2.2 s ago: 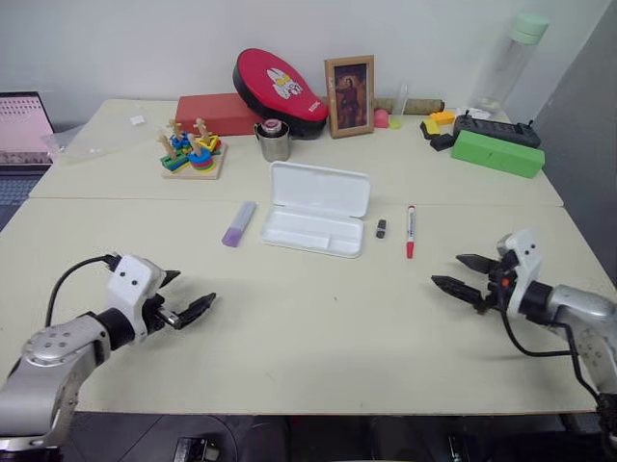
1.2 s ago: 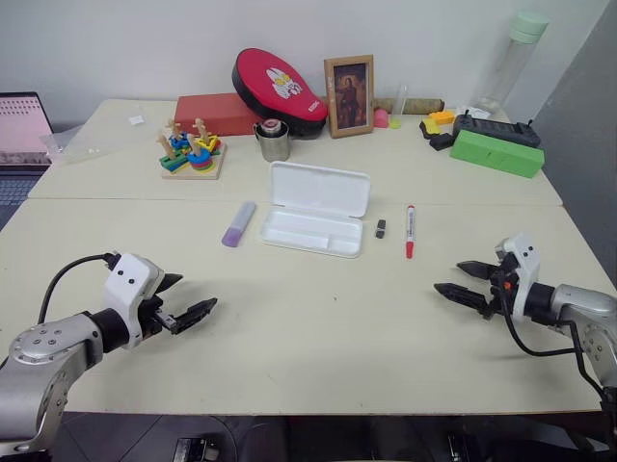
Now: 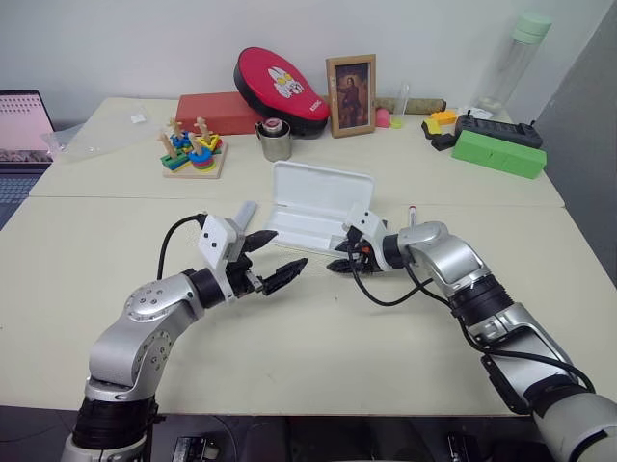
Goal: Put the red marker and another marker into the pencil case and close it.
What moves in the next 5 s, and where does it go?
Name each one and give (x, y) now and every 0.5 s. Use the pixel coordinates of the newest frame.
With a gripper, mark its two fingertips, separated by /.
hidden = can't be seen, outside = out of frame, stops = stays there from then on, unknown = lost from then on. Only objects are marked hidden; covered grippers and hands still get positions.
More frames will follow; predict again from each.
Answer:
white plastic pencil case: (316, 210) (311, 230) (304, 255) (303, 260) stops
red marker: (411, 231) (411, 231) (411, 231) (411, 231) (411, 231) (411, 231) (407, 193) (347, 213) (293, 261) (300, 276) (301, 279)
left gripper: (279, 233)/(308, 259) (277, 236)/(307, 262) (276, 241)/(306, 268) (312, 233)/(342, 264) (367, 218)/(398, 254) (374, 208)/(409, 244) (344, 195)/(380, 228) (270, 224)/(307, 253) (210, 257)/(249, 283) (193, 250)/(234, 271) (176, 246)/(217, 256)
right gripper: (334, 248)/(326, 267) (332, 270)/(327, 282) (329, 296)/(327, 304) (368, 269)/(354, 279) (423, 229)/(395, 240) (419, 236)/(405, 242) (414, 204)/(405, 208) (360, 219)/(354, 226) (309, 255)/(306, 267) (305, 242)/(300, 268) (297, 185)/(282, 228)

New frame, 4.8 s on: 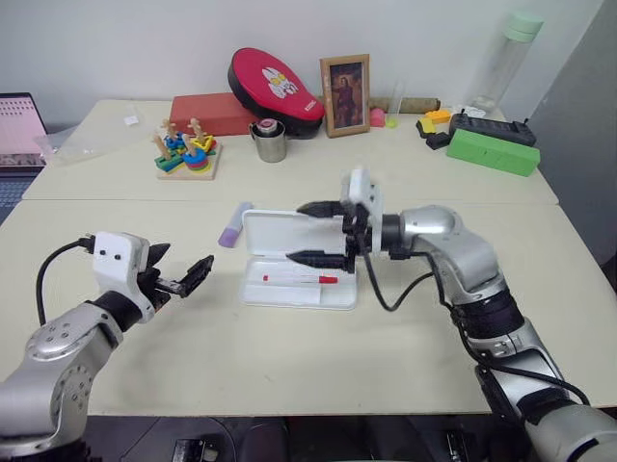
purple highlighter marker: (239, 223) (239, 223) (240, 223) (244, 228) (259, 254) (274, 280) (281, 293) stops
small black eraser: hidden hidden hidden hidden hidden hidden (381, 228) (381, 228) (381, 228) (381, 226) (388, 209)
left gripper: (171, 244)/(213, 256) (191, 241)/(225, 250) (214, 233)/(239, 239) (232, 232)/(248, 237) (248, 253)/(257, 264) (263, 273)/(267, 291) (273, 279)/(273, 305) (278, 272)/(275, 311) (318, 212)/(336, 254) (324, 193)/(354, 226) (325, 193)/(354, 227)
right gripper: (296, 210)/(285, 255) (300, 180)/(283, 223) (305, 172)/(284, 213) (310, 172)/(290, 213) (325, 196)/(311, 239) (340, 220)/(333, 265) (348, 236)/(341, 280) (354, 233)/(342, 273) (397, 214)/(372, 227) (388, 225)/(376, 229) (392, 211)/(385, 215)

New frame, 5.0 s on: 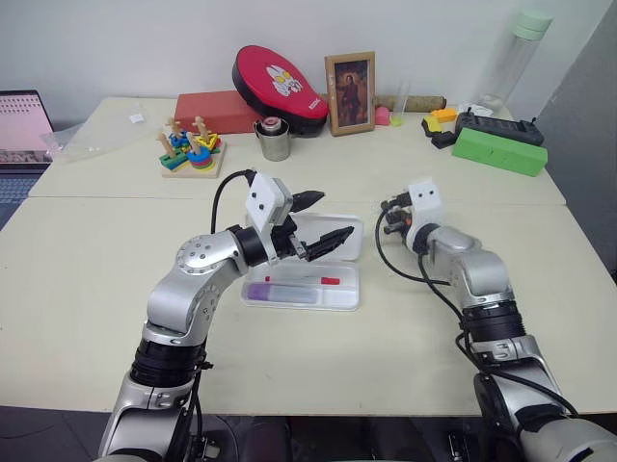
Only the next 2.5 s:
small black eraser: (388, 209) (364, 237) (335, 294) (337, 296) stops
left gripper: (325, 193)/(354, 227) (313, 224)/(332, 267) (299, 257)/(307, 309) (273, 240)/(289, 285) (246, 222)/(271, 262) (228, 210)/(258, 246)
right gripper: (392, 211)/(385, 215) (369, 237)/(363, 243) (339, 290)/(336, 299) (331, 255)/(329, 263) (322, 221)/(321, 226) (312, 210)/(311, 214)

